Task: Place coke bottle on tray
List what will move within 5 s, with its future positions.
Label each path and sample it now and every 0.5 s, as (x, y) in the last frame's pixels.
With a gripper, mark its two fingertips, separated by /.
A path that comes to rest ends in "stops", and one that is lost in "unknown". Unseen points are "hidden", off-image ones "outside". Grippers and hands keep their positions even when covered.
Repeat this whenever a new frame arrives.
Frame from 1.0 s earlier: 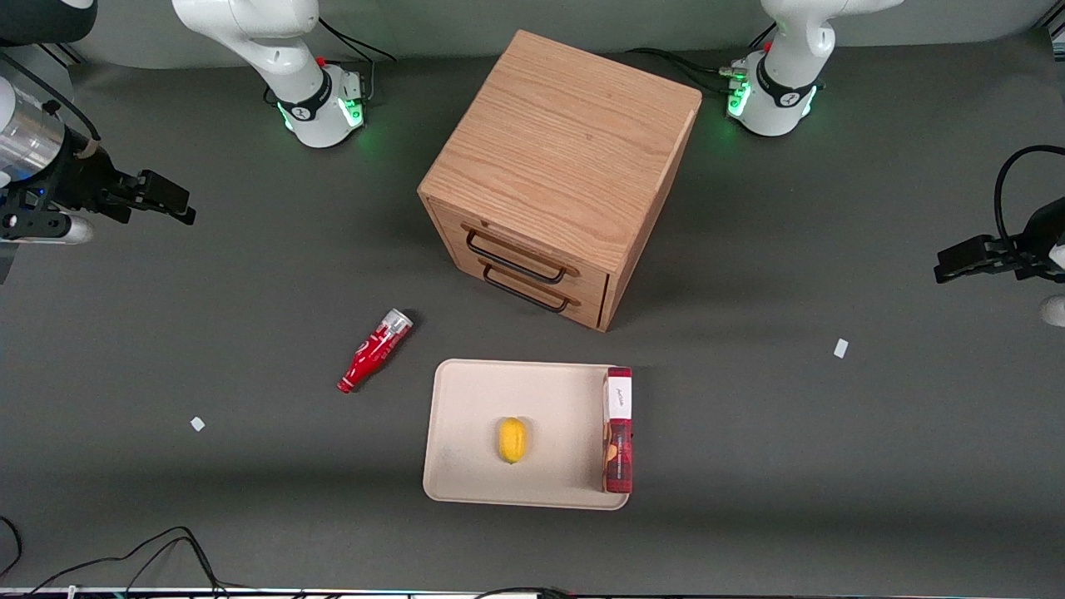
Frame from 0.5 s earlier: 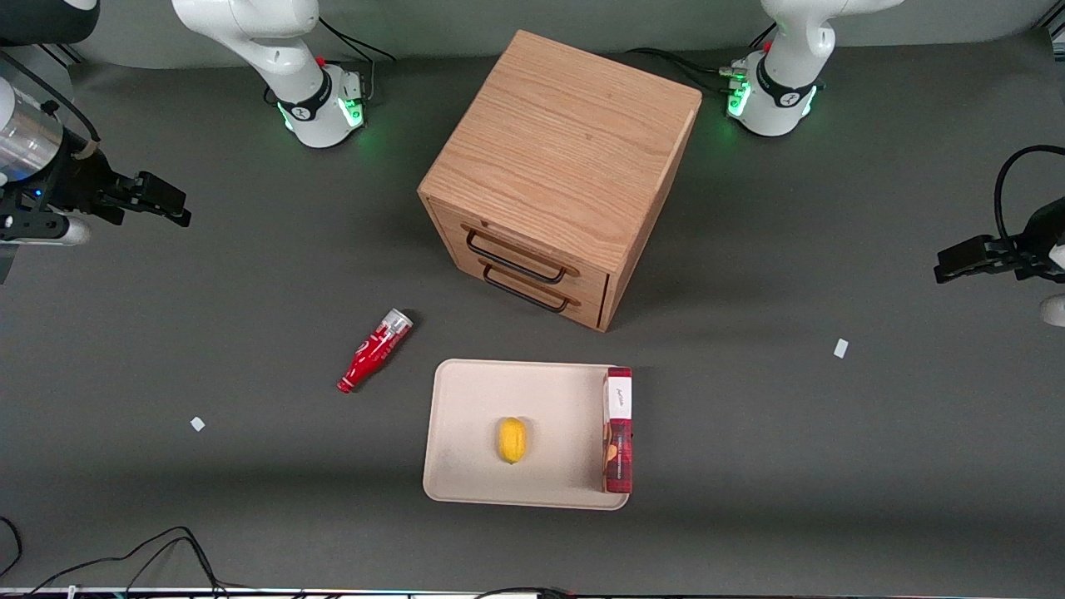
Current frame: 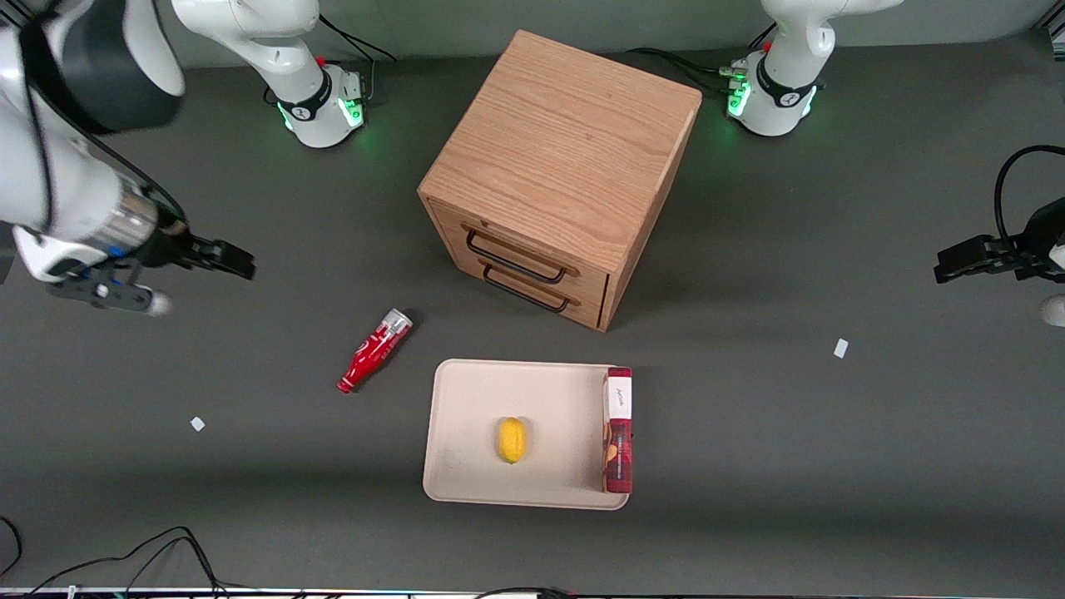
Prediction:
red coke bottle: (376, 349) (376, 349) (376, 349) (376, 349) (376, 349) (376, 350) (375, 352) (349, 363) (343, 373) (391, 403) (422, 420)
gripper: (193, 263)/(248, 272) (279, 305)/(325, 325) (326, 317)/(363, 343) (353, 329)/(385, 355) (362, 337)/(392, 362) (370, 343)/(391, 360) (371, 346)/(389, 360) (343, 355)/(365, 369) (331, 368)/(360, 379) (379, 401)/(409, 402) (430, 430)/(457, 428)

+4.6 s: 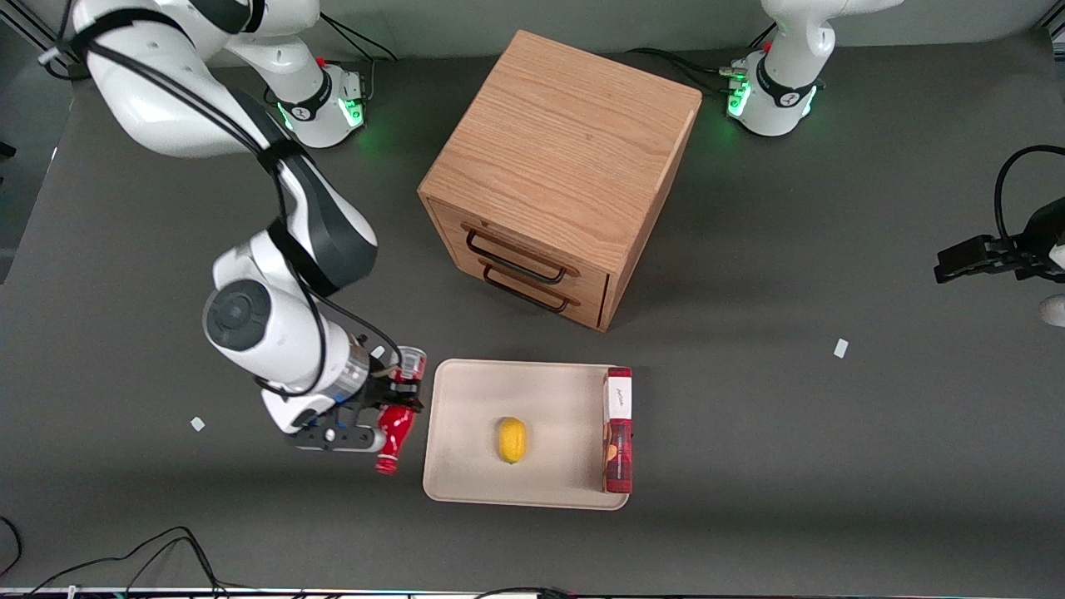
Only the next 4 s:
red coke bottle: (399, 408) (426, 422) (449, 435) (457, 437) (466, 439) (471, 441) (473, 441) (482, 441) (488, 441)
gripper: (390, 407)/(419, 407) (434, 430)/(461, 429) (440, 433)/(465, 432) (442, 438)/(468, 437) (432, 439)/(475, 438) (428, 447)/(471, 445) (372, 435)/(421, 435) (262, 357)/(314, 358) (171, 236)/(225, 242)

